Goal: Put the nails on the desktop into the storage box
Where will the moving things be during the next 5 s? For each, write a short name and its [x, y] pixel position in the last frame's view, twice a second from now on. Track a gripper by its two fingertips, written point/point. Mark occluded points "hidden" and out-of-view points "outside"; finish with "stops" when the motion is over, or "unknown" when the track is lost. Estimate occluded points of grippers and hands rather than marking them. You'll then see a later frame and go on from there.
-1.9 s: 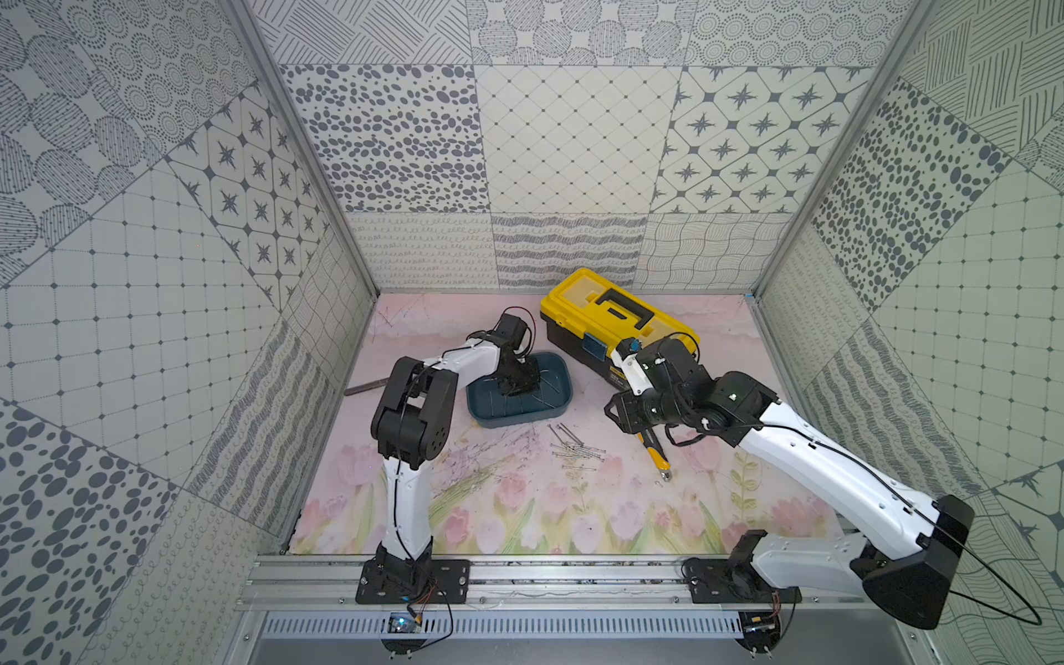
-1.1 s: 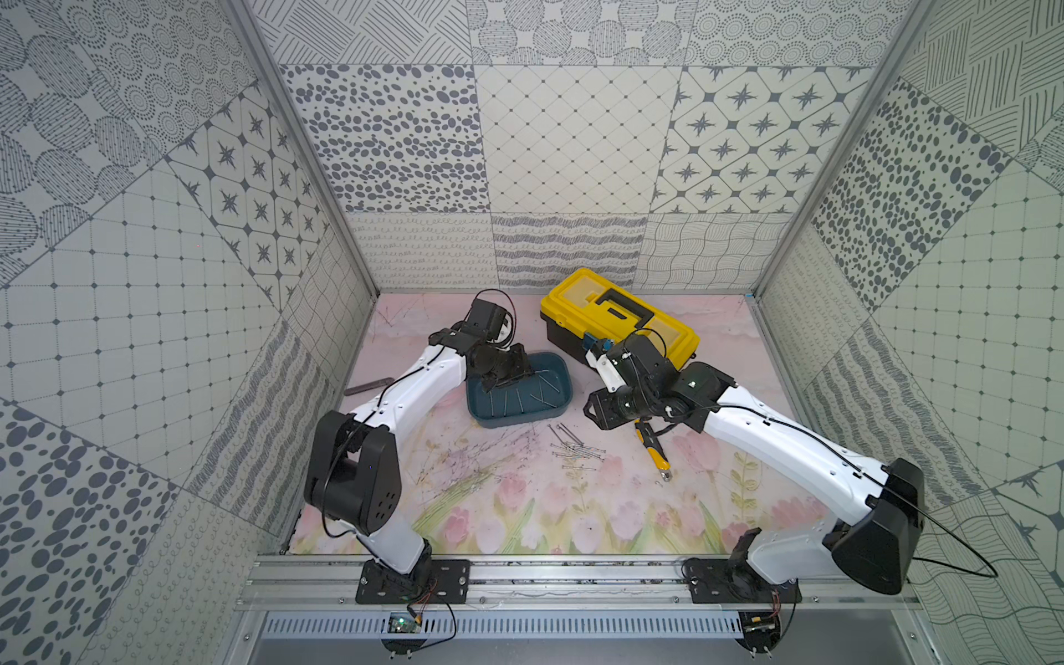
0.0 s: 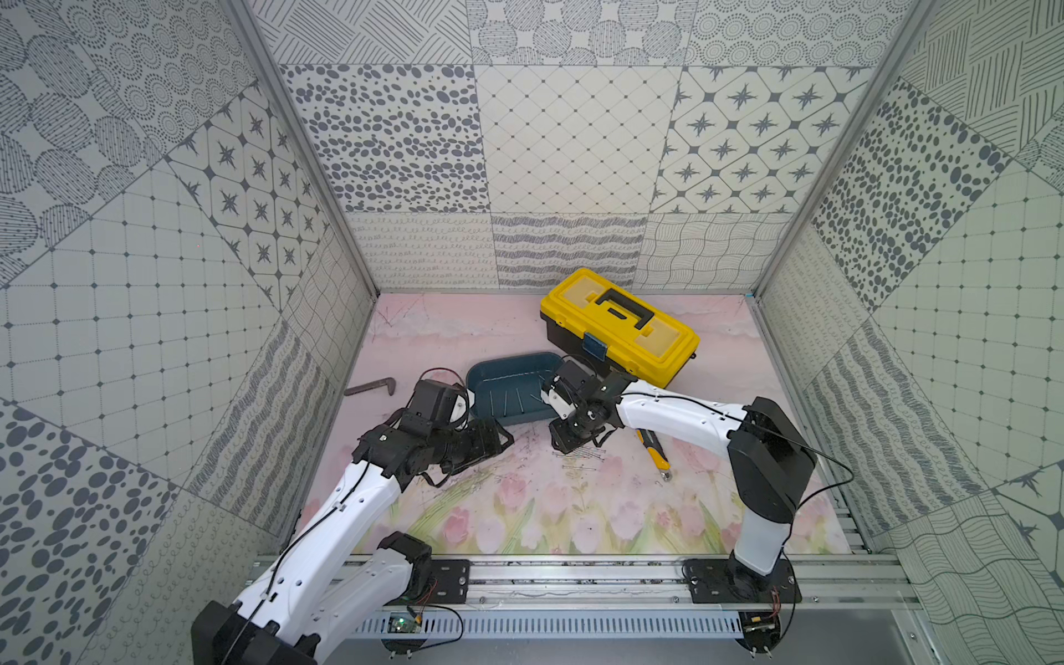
robot's left gripper: [483, 454]/[512, 440] [480, 460]/[512, 444] [479, 460]/[512, 443] [475, 465]/[509, 448] [473, 467]/[508, 450] [484, 458]/[517, 438] [525, 428]/[545, 409] [559, 410]/[573, 398] [563, 407]/[572, 399] stops
robot's right gripper: [553, 446]/[567, 439] [564, 447]/[578, 439] [573, 437]/[581, 433] [573, 441]/[581, 437] [573, 440]/[575, 439] [584, 442]/[586, 441] [576, 428]/[578, 427] [566, 418]/[567, 418] [563, 411]/[564, 411] stops

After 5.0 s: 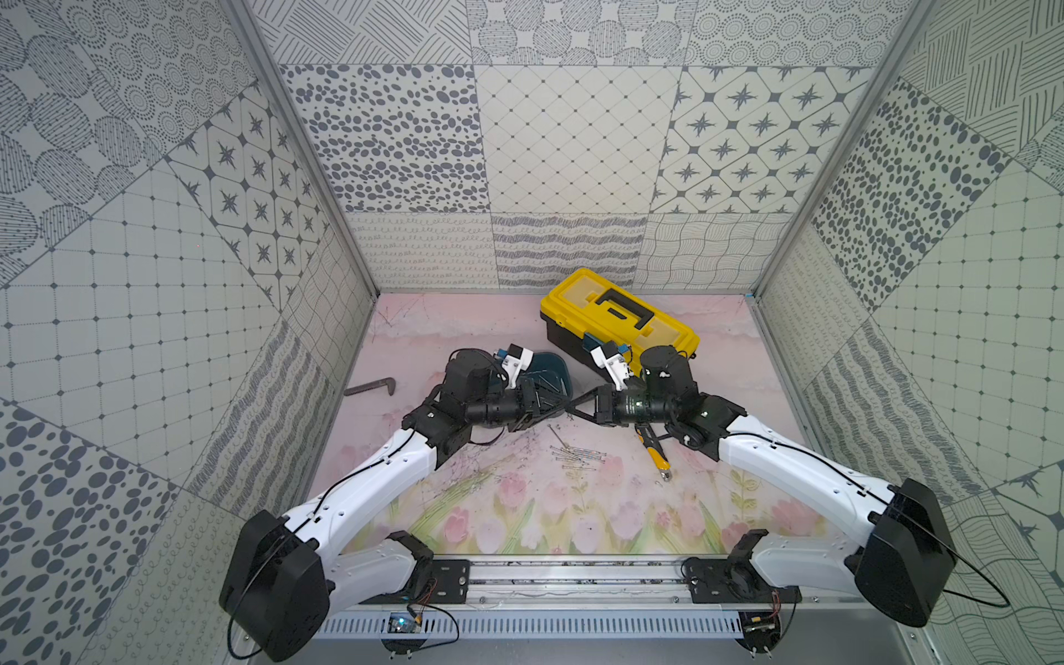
thin silver nail: [564, 406] [562, 404] [562, 404] [561, 404] [559, 404] [560, 403] [562, 400] [562, 395] [558, 389] [546, 383] [539, 378]
robot's left gripper: [565, 404]/[568, 401] [564, 399]/[569, 394] [558, 393]/[562, 389] [559, 393]/[560, 392] [556, 393]/[557, 391] [555, 390]/[556, 389] [555, 388]/[557, 387] [557, 386]/[558, 385] [553, 381]/[554, 380] [537, 368]/[538, 368] [529, 368]/[530, 368]
robot's right gripper: [565, 409]/[566, 409] [564, 411]/[564, 411] [563, 412]/[564, 412] [563, 413]/[563, 413] [562, 411]/[563, 411] [564, 407]/[565, 408] [566, 406]/[566, 406] [570, 403]/[570, 403] [579, 409]/[580, 410] [586, 410]/[587, 410] [594, 408]/[595, 408]

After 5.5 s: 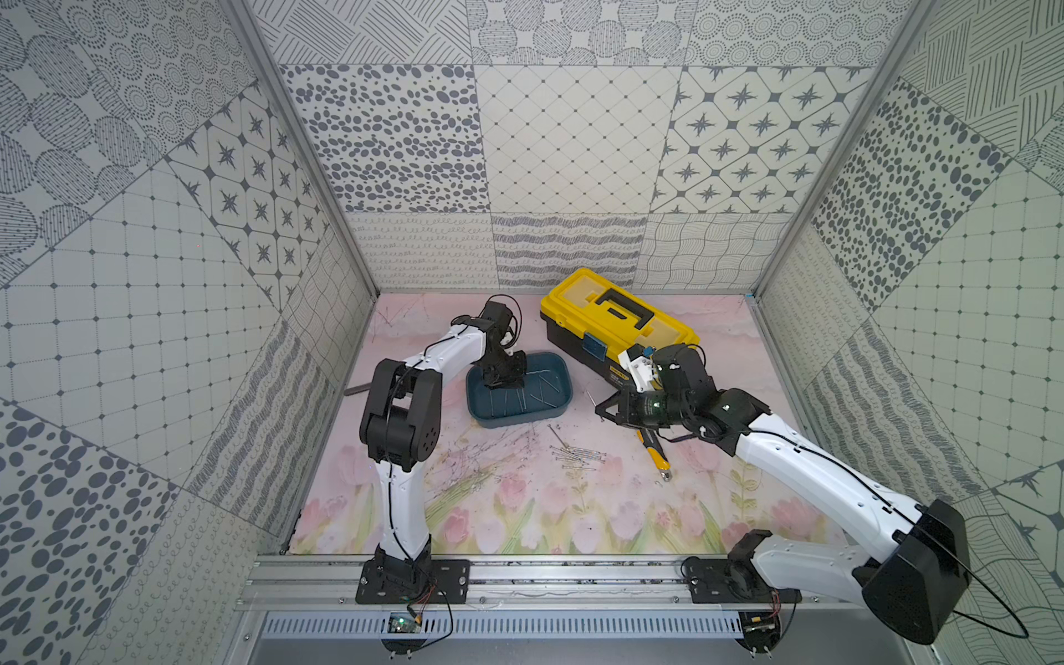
robot's left gripper: [523, 386]/[524, 386] [522, 396]/[526, 395] [518, 385]/[528, 382] [500, 384]/[512, 378] [495, 410]/[507, 401] [496, 414]/[508, 404] [496, 418]/[509, 408] [497, 419]/[511, 408] [509, 419]/[530, 416] [532, 428]/[563, 447] [554, 435]/[567, 472]
robot's right gripper: [596, 411]/[597, 411] [598, 412]/[600, 412] [596, 404]/[598, 405] [566, 380]/[567, 380] [541, 382]/[543, 382] [537, 392]/[539, 392] [534, 401]/[535, 401] [530, 399]/[537, 399] [556, 371]/[565, 369] [620, 407]/[635, 400] [637, 423]/[653, 417]

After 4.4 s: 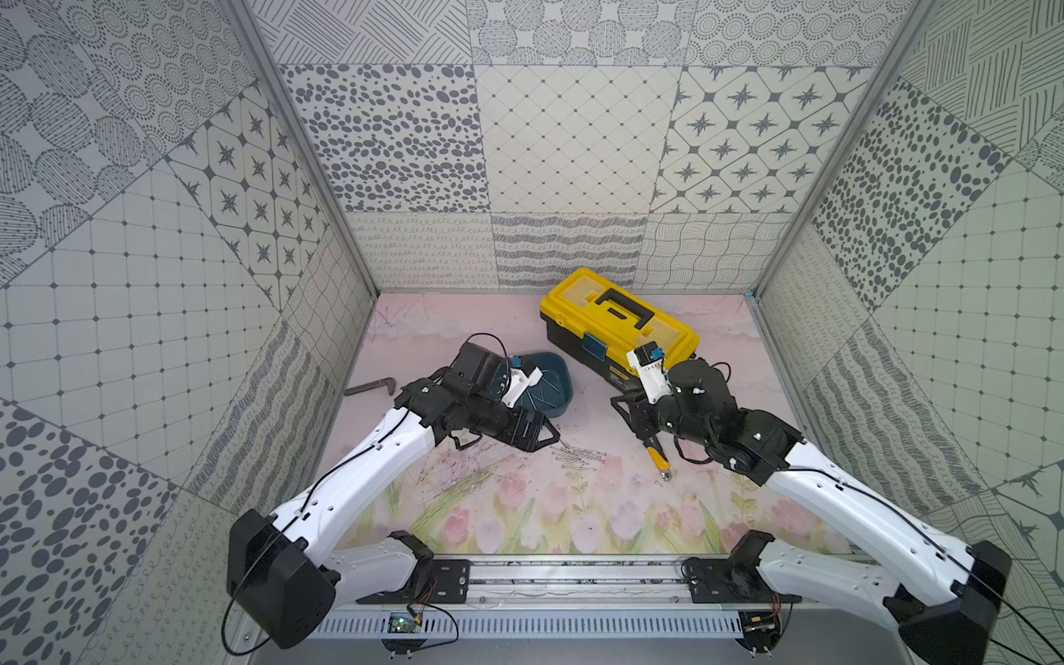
robot's left gripper: [526, 426]/[558, 438] [552, 433]/[569, 469] [556, 442]/[554, 481] [560, 437]/[549, 469] [566, 433]/[552, 454] [559, 437]/[548, 457] [540, 442]/[539, 473] [529, 430]/[548, 454] [516, 436]/[541, 452] stops
robot's right gripper: [612, 401]/[624, 395] [635, 422]/[652, 415] [635, 425]/[651, 421] [630, 429]/[646, 425] [630, 429]/[646, 425] [616, 454]/[632, 447] [603, 476]/[615, 468] [597, 459]/[606, 452] [596, 458]/[603, 451] [599, 462]/[602, 460] [601, 464]/[602, 463]

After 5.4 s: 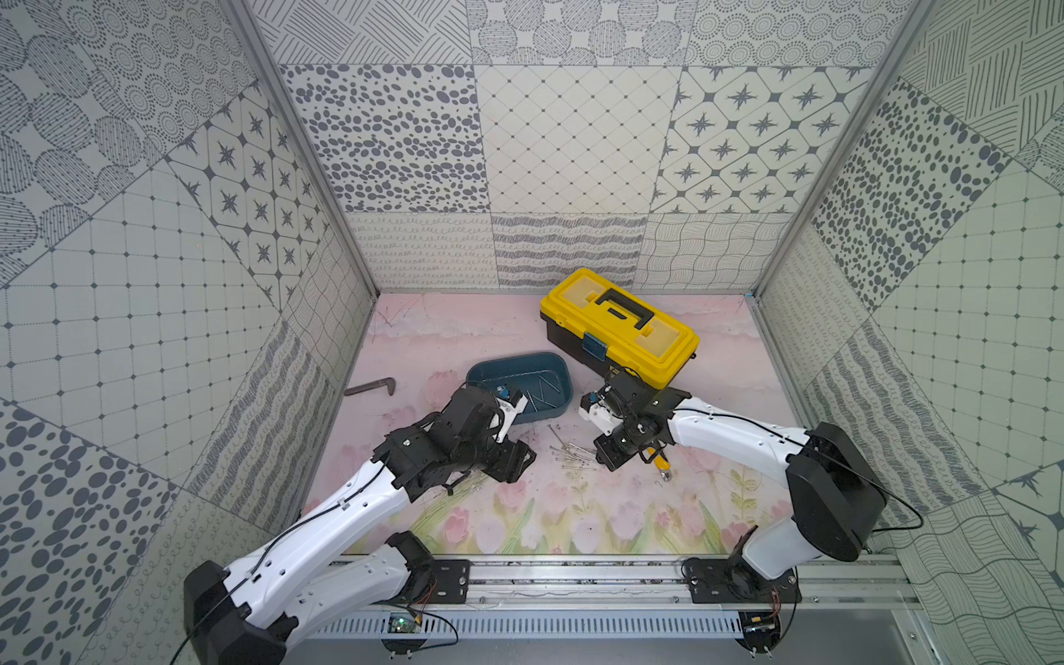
thin silver nail: [583, 446] [571, 420] [556, 390] [541, 368] [535, 368] [533, 371] [532, 372] [529, 378] [526, 391] stops
robot's left gripper: [508, 443]/[533, 456] [515, 418]/[542, 422] [519, 395]/[540, 388] [523, 385]/[538, 374] [528, 374]/[539, 364] [531, 368]/[538, 362] [537, 363]/[537, 362] [527, 352]/[528, 351] [519, 373]/[520, 372] [519, 392]/[520, 392] [518, 401]/[520, 401]
robot's right gripper: [598, 461]/[599, 460] [586, 439]/[588, 438] [569, 409]/[571, 410] [546, 389]/[547, 390] [541, 387]/[543, 388] [538, 389]/[540, 389] [537, 387]/[540, 389] [549, 373]/[561, 374] [574, 381]/[588, 373] [588, 391]/[608, 379] [597, 394]/[633, 376]

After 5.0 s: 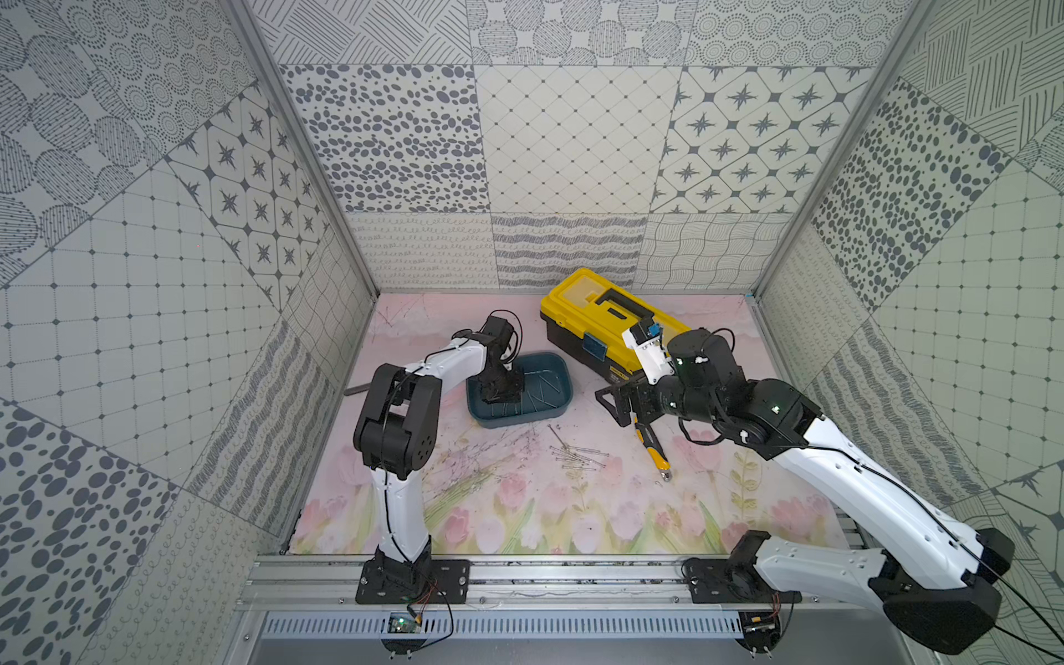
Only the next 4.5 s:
thin silver nail: [577, 456] [577, 456] [577, 456] [577, 456] [577, 456] [577, 456] [577, 456] [577, 456] [578, 452] [562, 419]
robot's left gripper: [518, 401]/[520, 401] [516, 399]/[523, 397] [508, 383]/[522, 380] [491, 435]/[508, 430] [496, 455]/[513, 454] [496, 456]/[514, 455] [495, 455]/[513, 454] [495, 452]/[514, 452] [500, 446]/[520, 445] [521, 407]/[540, 398]
robot's right gripper: [597, 394]/[633, 376] [594, 398]/[630, 385] [588, 410]/[620, 397] [587, 456]/[609, 442] [597, 471]/[608, 458] [602, 478]/[610, 467] [599, 472]/[605, 462] [599, 465]/[600, 464] [598, 460]/[599, 459] [560, 423]/[561, 423]

